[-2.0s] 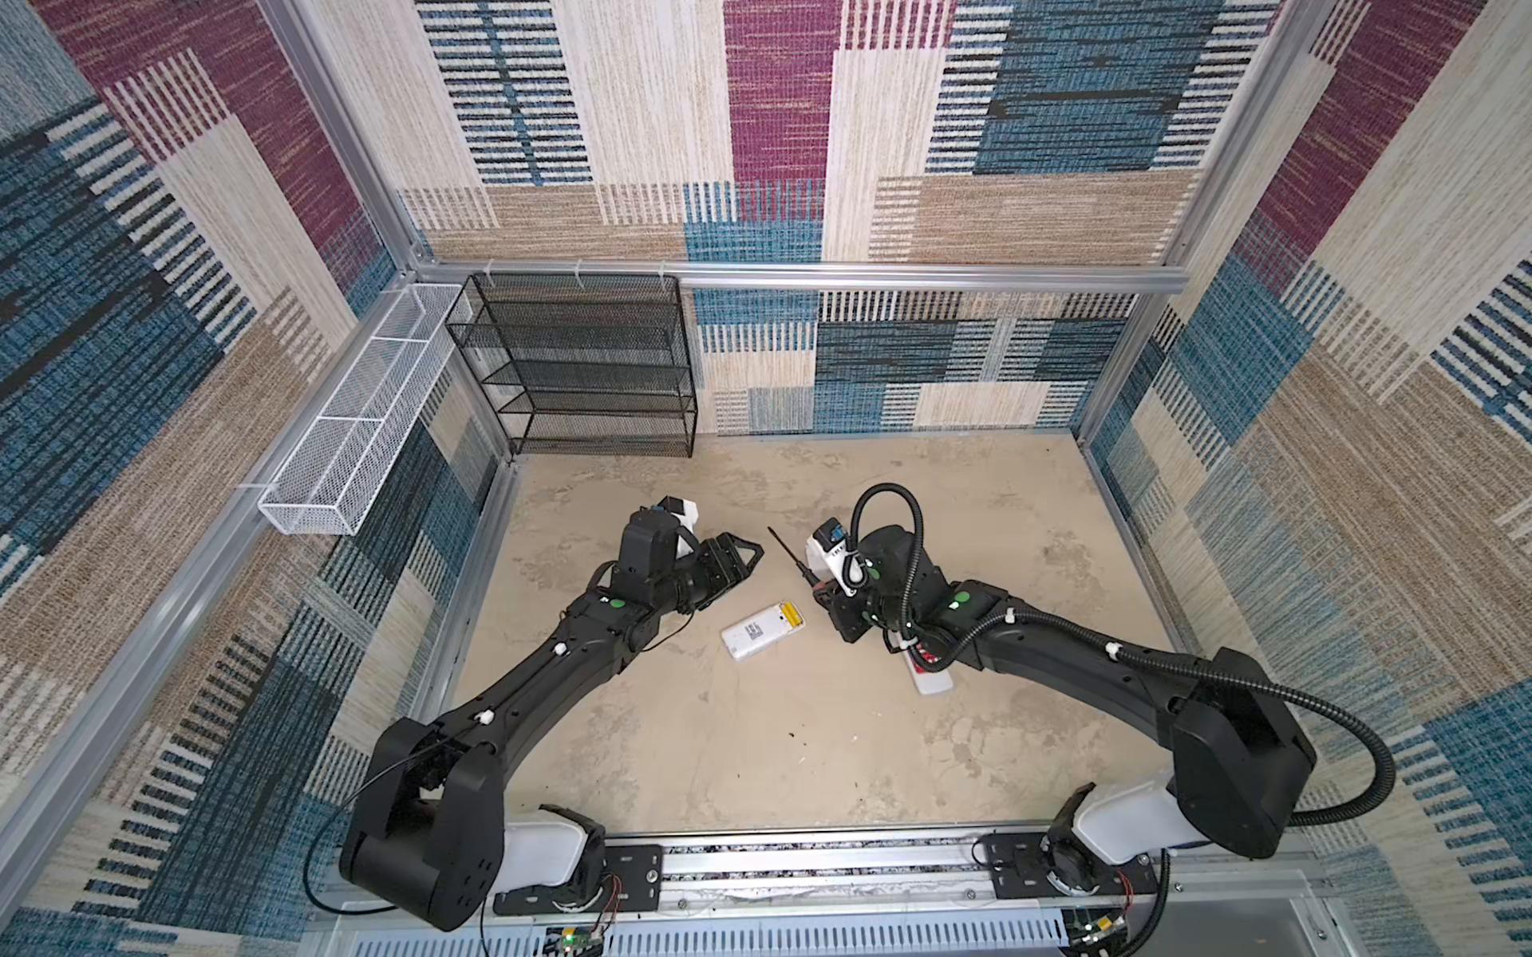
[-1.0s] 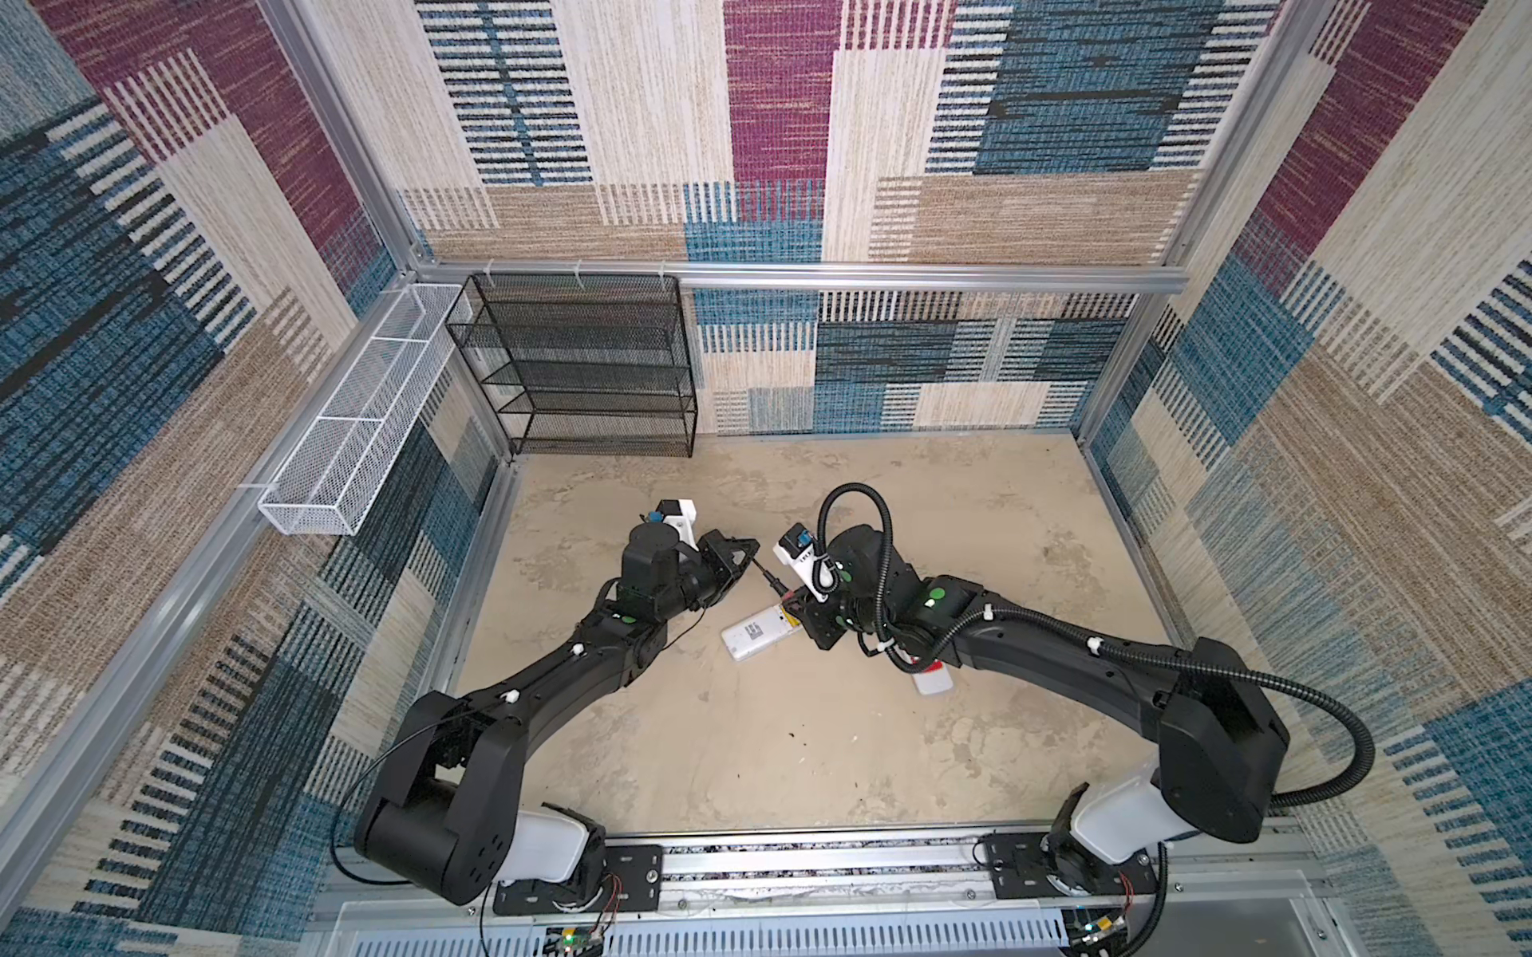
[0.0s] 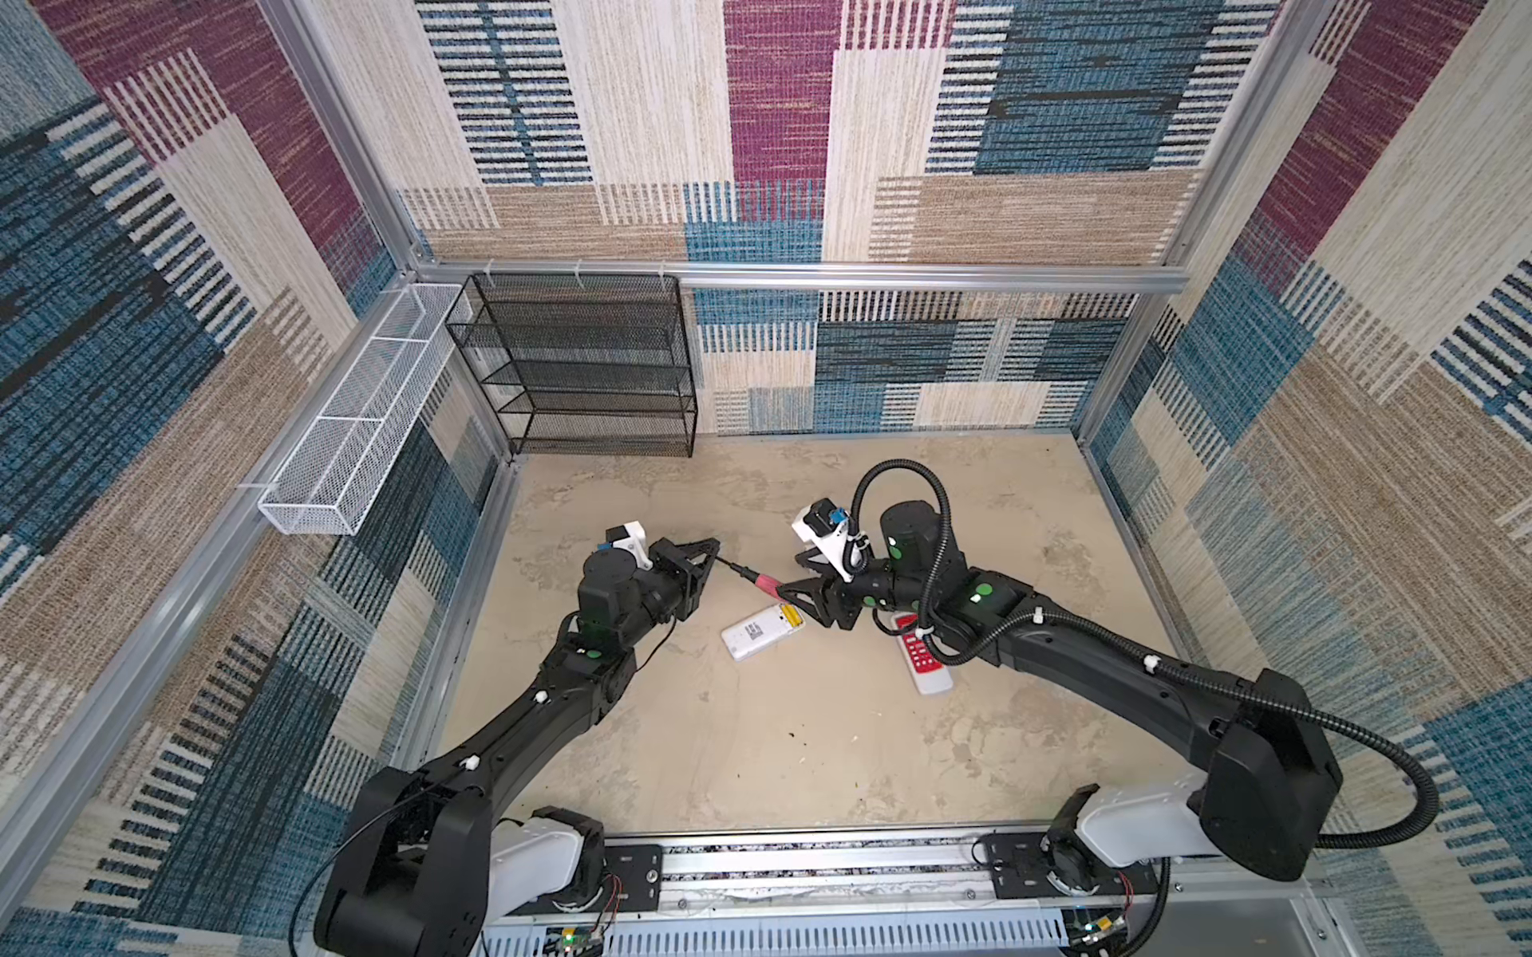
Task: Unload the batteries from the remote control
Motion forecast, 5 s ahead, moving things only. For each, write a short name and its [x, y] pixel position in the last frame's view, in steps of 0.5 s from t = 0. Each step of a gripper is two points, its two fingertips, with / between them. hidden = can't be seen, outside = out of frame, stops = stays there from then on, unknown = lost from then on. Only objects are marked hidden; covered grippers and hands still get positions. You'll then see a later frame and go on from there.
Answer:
red-handled screwdriver: [754, 577] [761, 572] [764, 568] [771, 568] [795, 583] [824, 612] [841, 628] [841, 630] stops
robot's left gripper: [716, 544]/[716, 541] [722, 538]/[722, 536] [722, 537]/[722, 535] [722, 538]/[722, 534] [698, 580]/[728, 539] [681, 604]/[730, 584] [689, 613]/[740, 623] [709, 610]/[752, 638] [721, 621]/[754, 656] [725, 630]/[750, 659] [729, 634]/[748, 658]
robot's right gripper: [778, 590]/[796, 560] [769, 593]/[782, 570] [768, 586]/[776, 571] [771, 577]/[774, 571] [810, 588]/[817, 580] [837, 631]/[845, 623] [851, 640]/[860, 632] [854, 648]/[862, 640] stops

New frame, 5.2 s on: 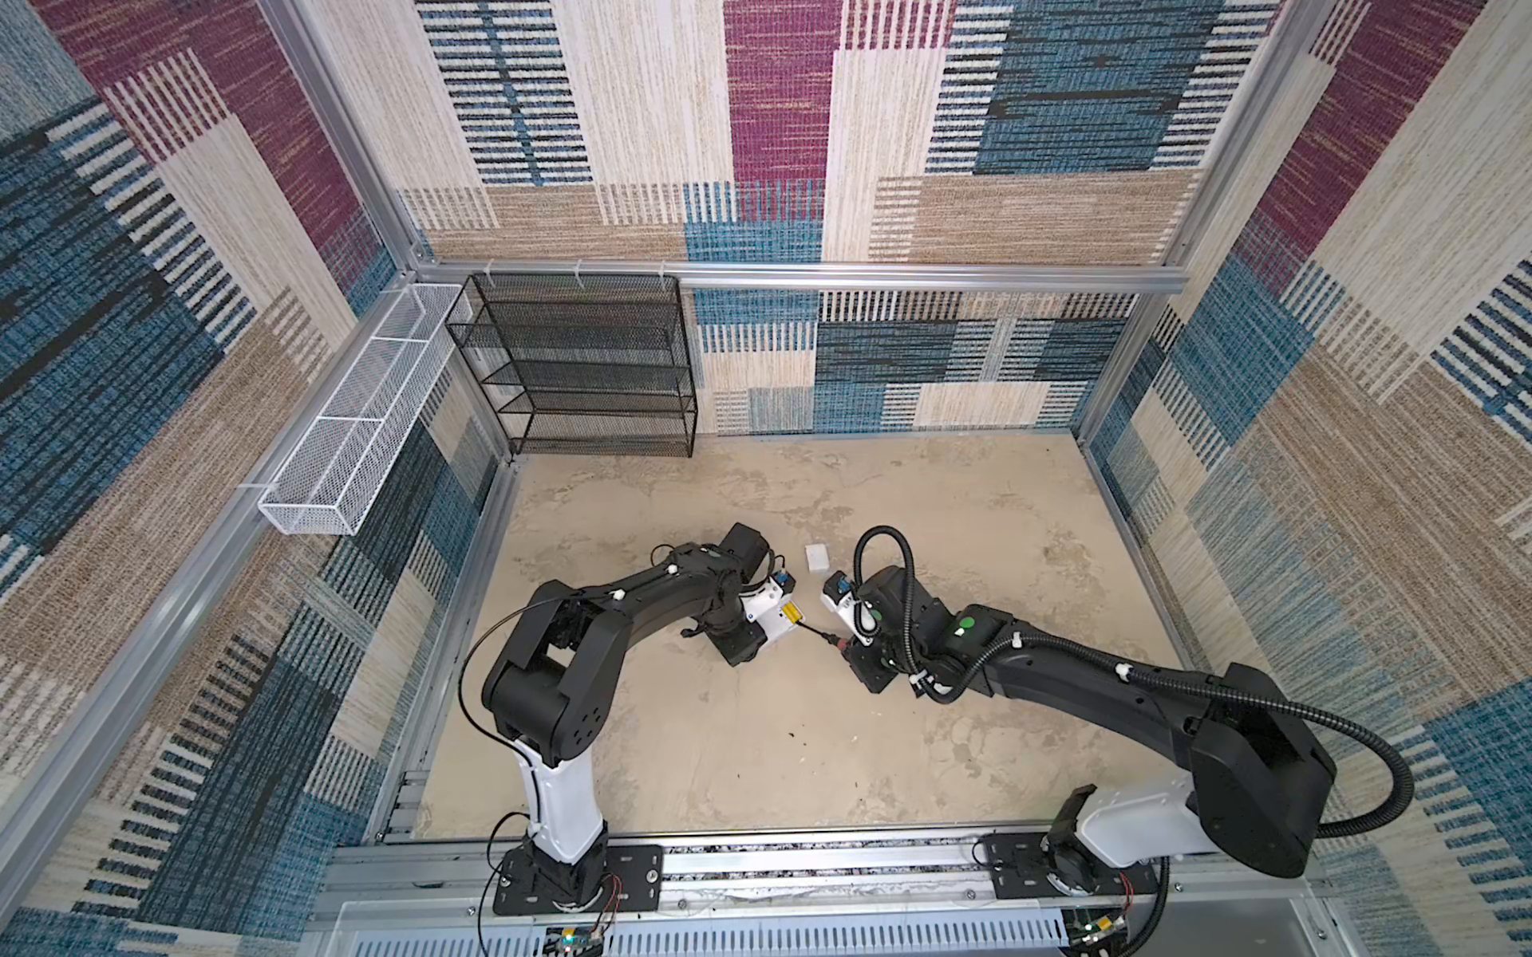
robot's right gripper: [846, 654]/[854, 646] [845, 657]/[853, 649] [846, 664]/[855, 657] [844, 674]/[853, 668] [842, 671]/[851, 665] [847, 673]/[856, 667] [845, 670]/[853, 664] [843, 670]/[852, 665] [843, 676]/[852, 670] stops

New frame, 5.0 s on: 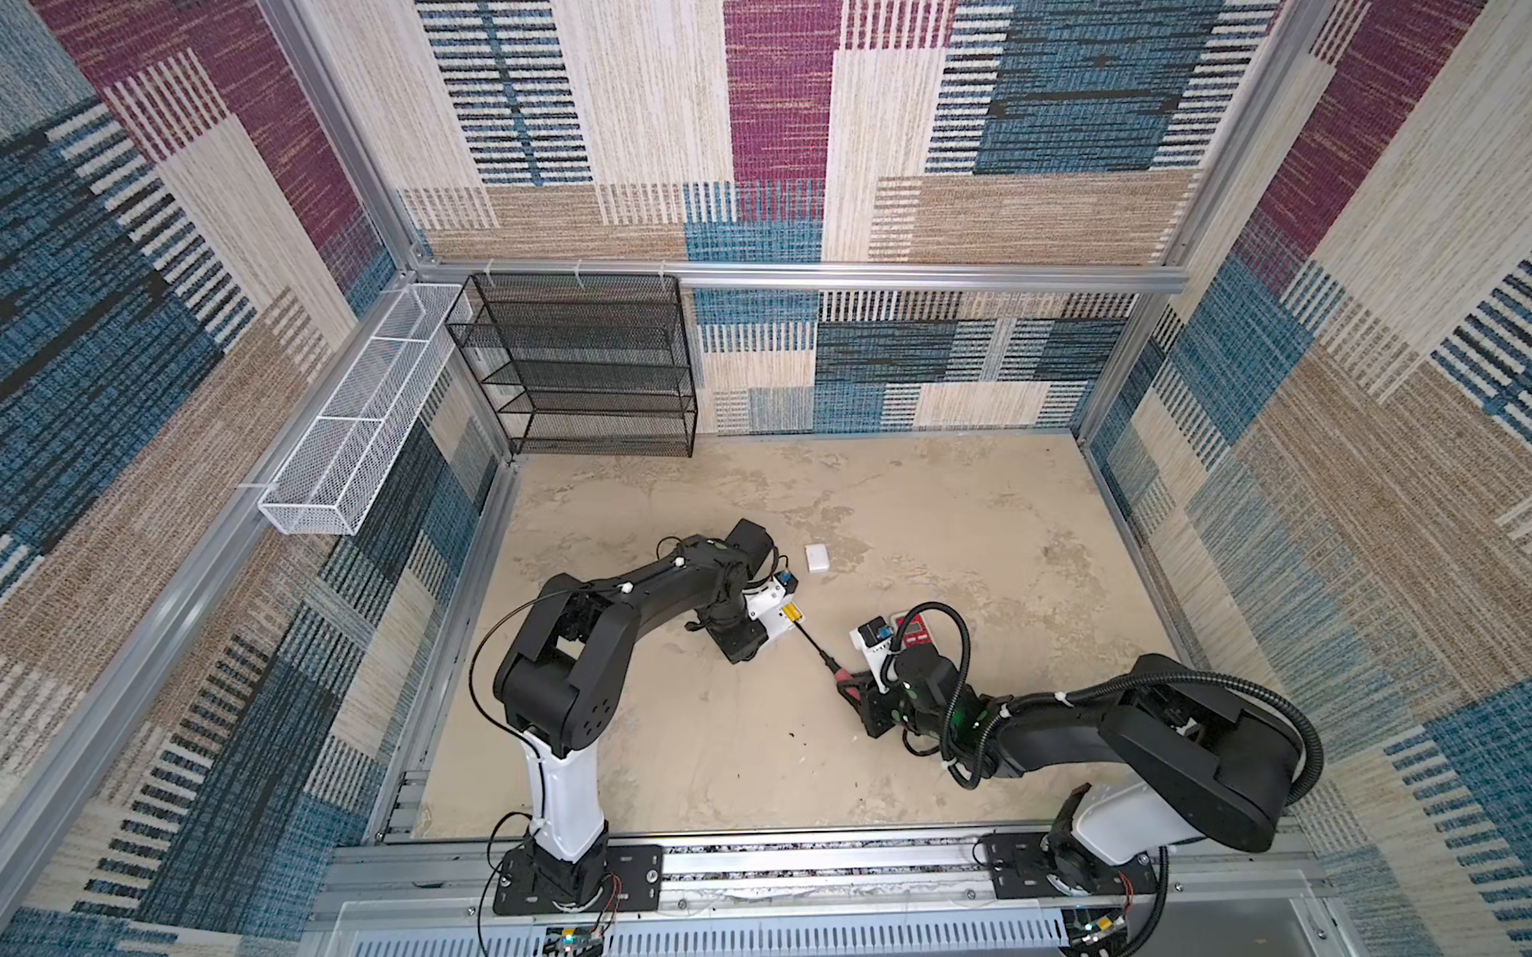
red-handled screwdriver: [828, 660] [826, 658] [818, 672] [809, 687] [796, 721] [767, 809] [752, 805] [752, 773] [774, 734] [808, 698] [815, 681]
white remote control: [764, 627] [761, 624] [761, 624] [761, 623] [757, 621] [741, 615] [737, 614] [730, 609] [708, 595] stops
yellow battery: [792, 617] [790, 612] [803, 668] [817, 728] [828, 775] hidden hidden [903, 809] [938, 808] [965, 805] [986, 804]
yellow battery: [788, 610] [785, 608] [786, 607] [787, 606] [783, 603] [765, 595] [761, 593] [753, 588] [728, 572] [718, 565] [729, 572]
robot's left gripper: [729, 640]/[747, 664] [728, 639]/[746, 663] [725, 635]/[743, 659] [724, 633]/[743, 657] [715, 628]/[734, 651] [702, 625]/[724, 645] [696, 624]/[718, 644] [692, 621]/[714, 641] [666, 602]/[691, 619] [663, 602]/[690, 618] [674, 609]/[699, 625]
robot's right gripper: [841, 686]/[850, 681] [837, 682]/[846, 677] [837, 678]/[846, 674] [844, 679]/[853, 675] [820, 741]/[824, 732] [802, 827]/[803, 815] [779, 821]/[781, 810] [777, 785]/[779, 775] [792, 758]/[797, 749] [824, 717]/[832, 711] [829, 706]/[837, 701]

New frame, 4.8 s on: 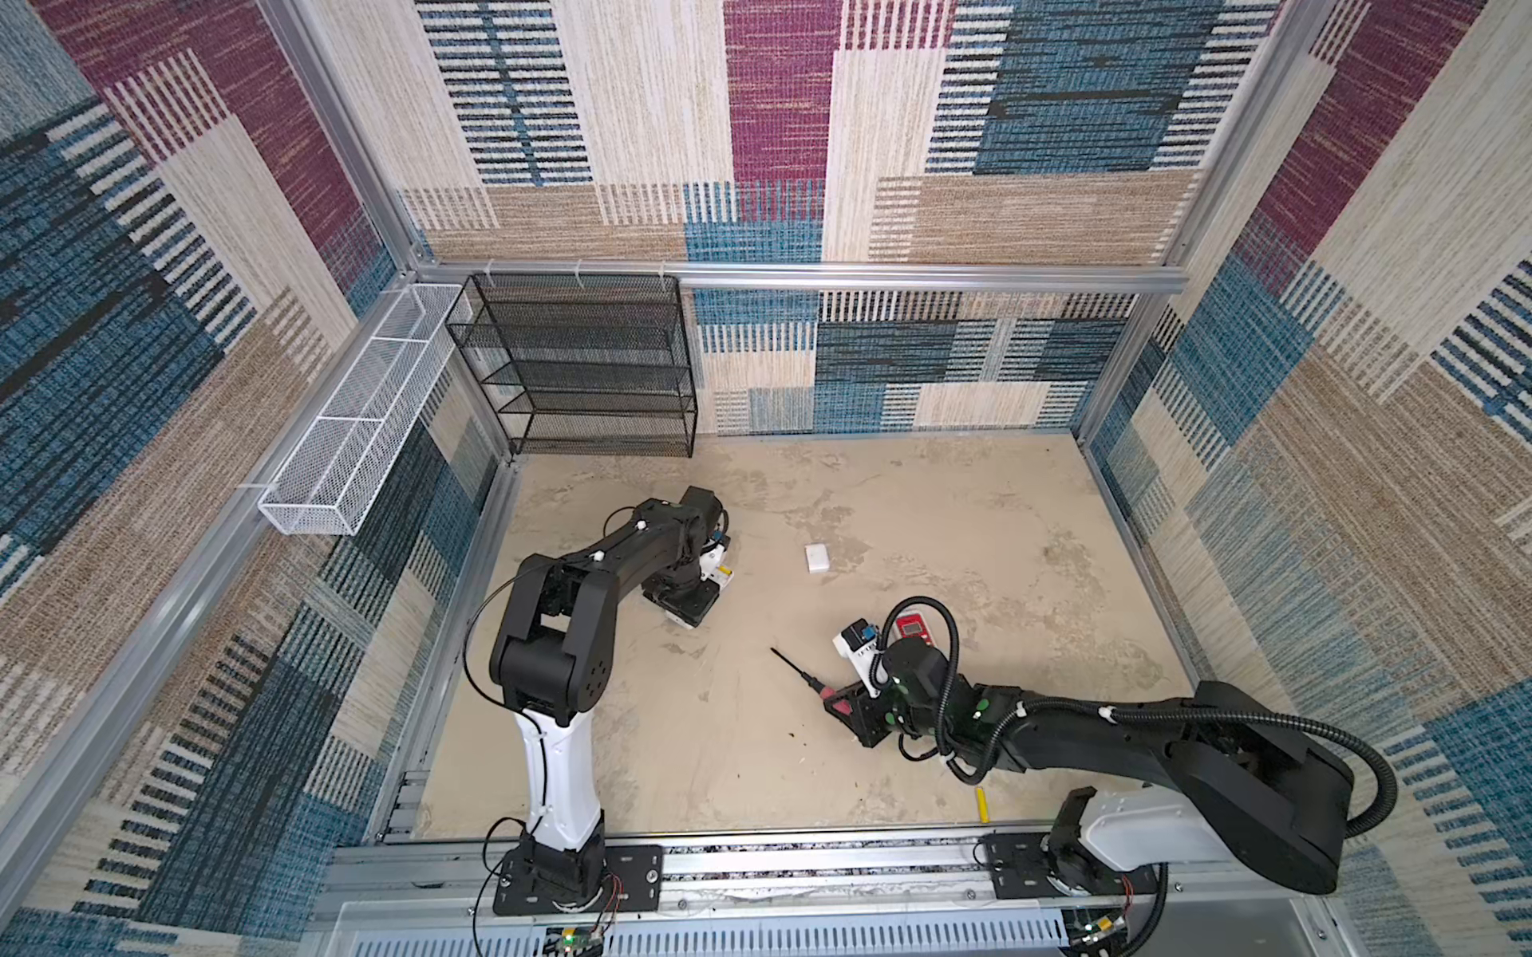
red-handled screwdriver: [814, 682] [819, 681] [824, 679] [830, 669] [819, 651] stops
white remote control: [706, 591] [716, 597] [726, 603] [734, 611] [755, 625] [771, 634] stops
yellow battery: [725, 569] [738, 577] [750, 584] [758, 592] [779, 609] [797, 620] stops
robot's left gripper: [670, 607]/[696, 623] [683, 613]/[707, 630] [691, 618]/[715, 636] [699, 625]/[723, 644] [721, 642]/[746, 661] [741, 655]/[766, 674] stops
robot's right gripper: [826, 706]/[834, 700] [832, 704]/[841, 699] [834, 701]/[842, 697] [842, 694]/[852, 691] [829, 673]/[839, 670] stops

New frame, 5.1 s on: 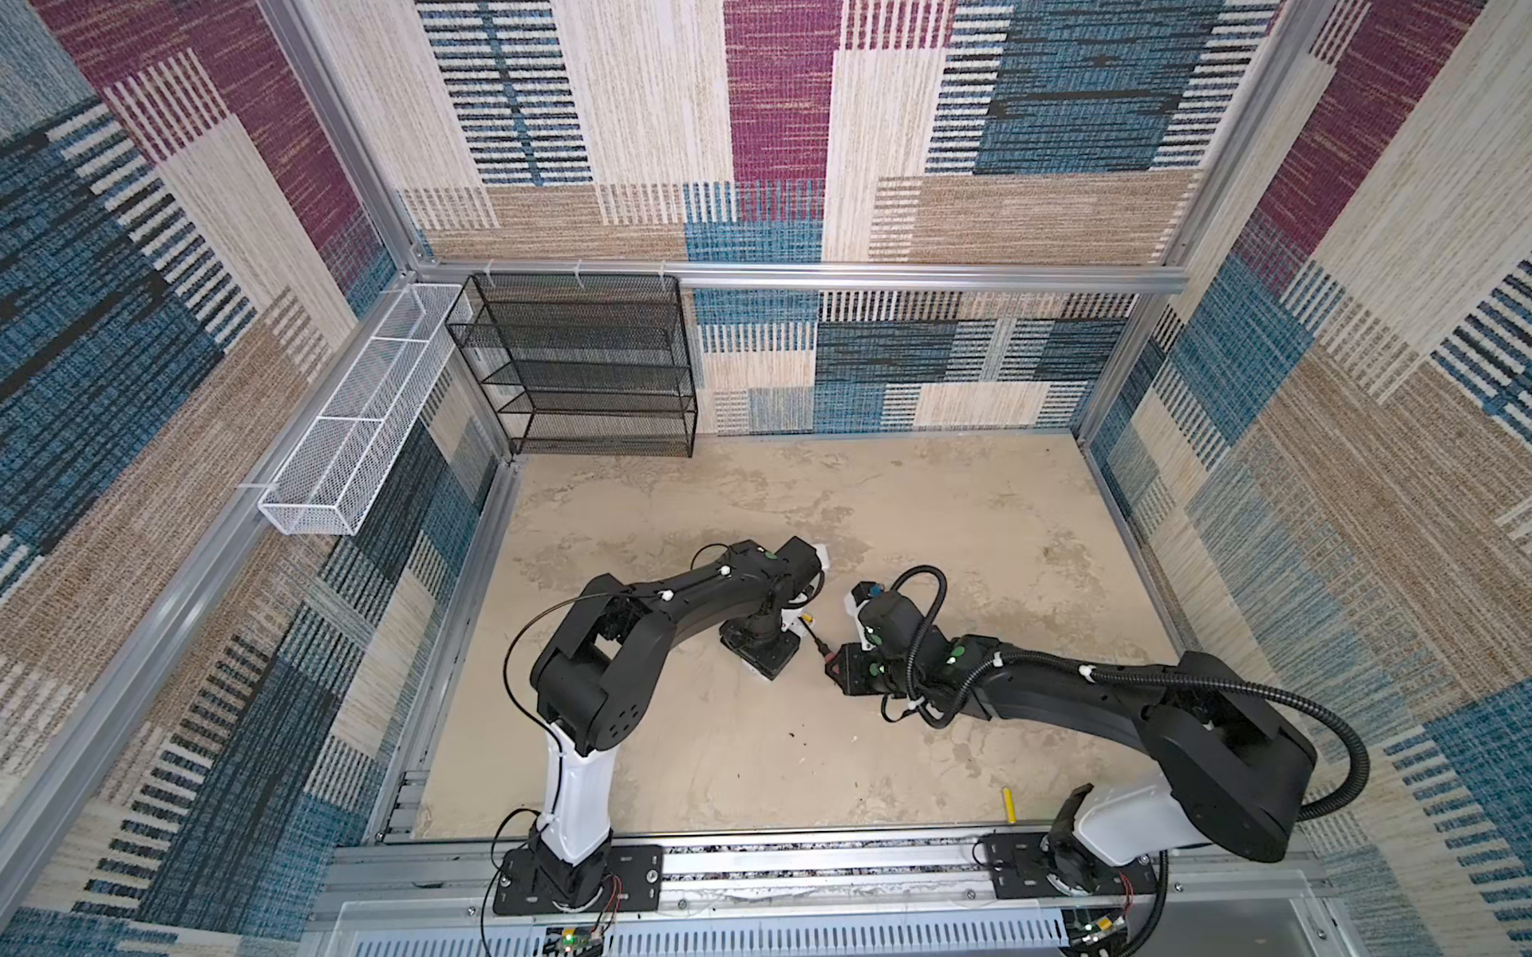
red-handled screwdriver: [823, 648] [822, 648] [821, 651] [823, 653] [823, 656] [831, 644] [855, 620] [926, 582] [942, 583] stops
white remote control: [780, 636] [780, 636] [780, 636] [780, 636] [780, 636] [769, 629] [752, 615] [742, 593] stops
robot's left gripper: [749, 656]/[774, 676] [749, 656]/[775, 676] [750, 656]/[775, 676] [750, 656]/[776, 676] [751, 655]/[776, 676] [749, 653]/[775, 673] [718, 627]/[744, 643] [705, 601]/[748, 623] [705, 581]/[755, 605] [712, 569]/[766, 592] [712, 575]/[772, 587]
robot's right gripper: [829, 668]/[839, 668] [824, 666]/[834, 666] [824, 670]/[834, 670] [827, 674]/[837, 674] [826, 675]/[836, 674] [830, 672]/[839, 672] [852, 641]/[862, 641] [925, 605]/[936, 606] [941, 604]/[951, 606] [935, 600]/[955, 605] [924, 589]/[978, 602]

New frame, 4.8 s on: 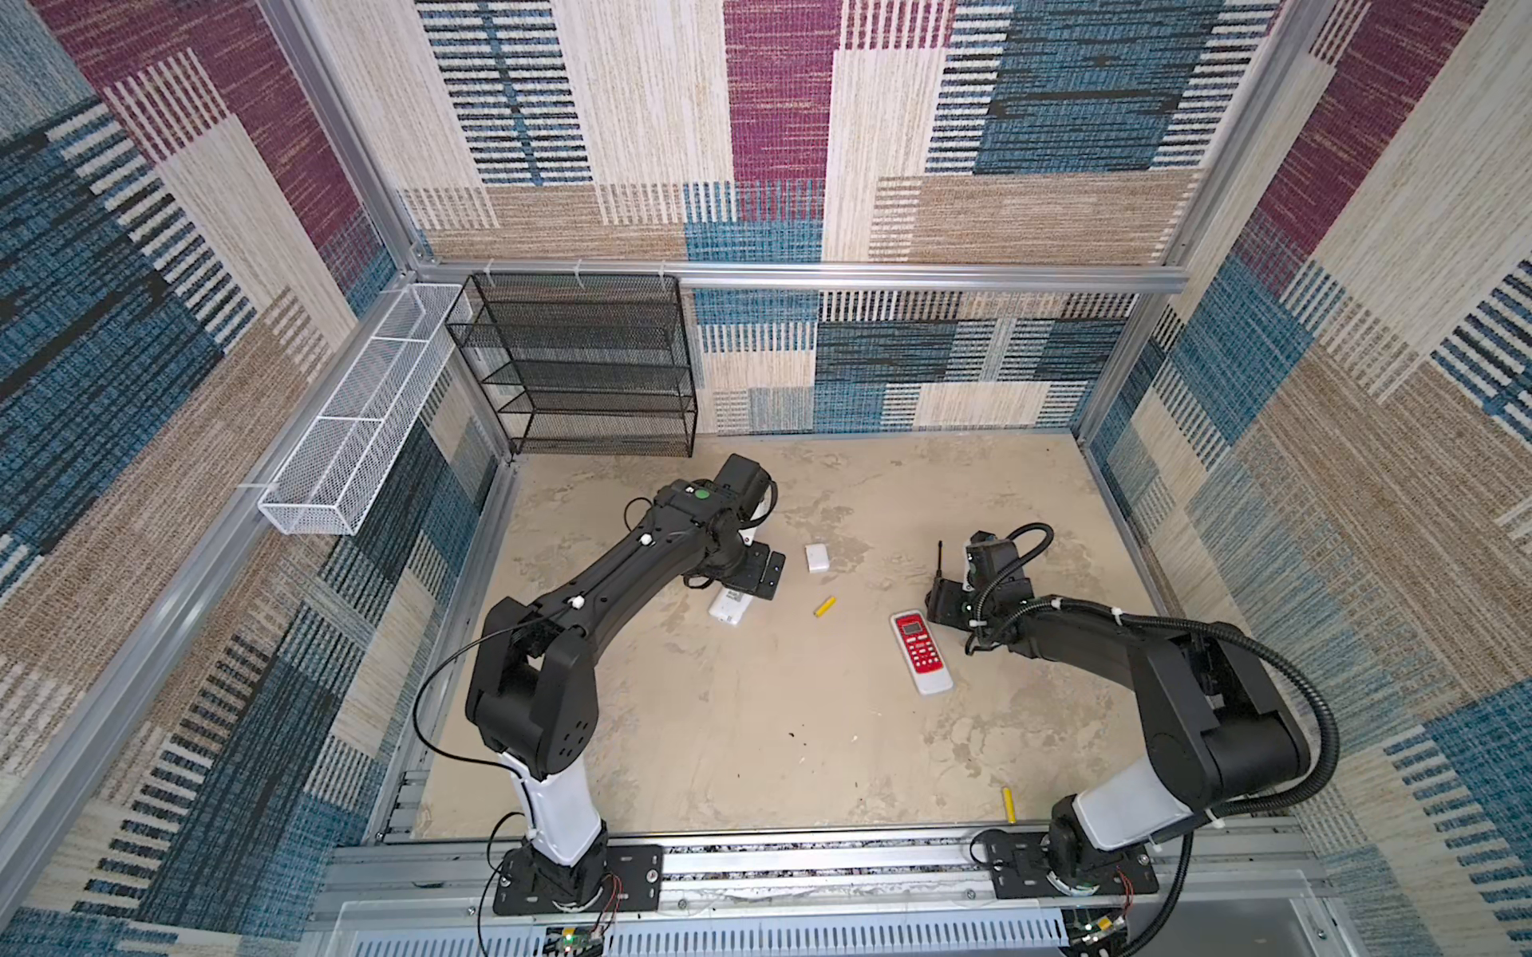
red and white remote control: [922, 653] [922, 653] [922, 653] [922, 653] [908, 661] [891, 667] [866, 656] [839, 642] [824, 628] [818, 618] [805, 615]
robot's left gripper: [712, 571]/[770, 587] [716, 588]/[777, 595] [710, 608]/[773, 606] [704, 612]/[767, 609] [700, 616]/[762, 611] [699, 618]/[761, 611] [737, 621]/[793, 612] [781, 609]/[819, 596] [802, 604]/[822, 594] [807, 595]/[816, 591] [781, 586]/[791, 582]
robot's right gripper: [929, 599]/[966, 608] [926, 570]/[980, 584] [913, 611]/[967, 621] [891, 637]/[941, 642] [882, 658]/[926, 658] [876, 663]/[906, 660] [838, 655]/[865, 645] [815, 639]/[840, 628] [807, 626]/[831, 614] [801, 620]/[825, 609] [800, 615]/[833, 596]

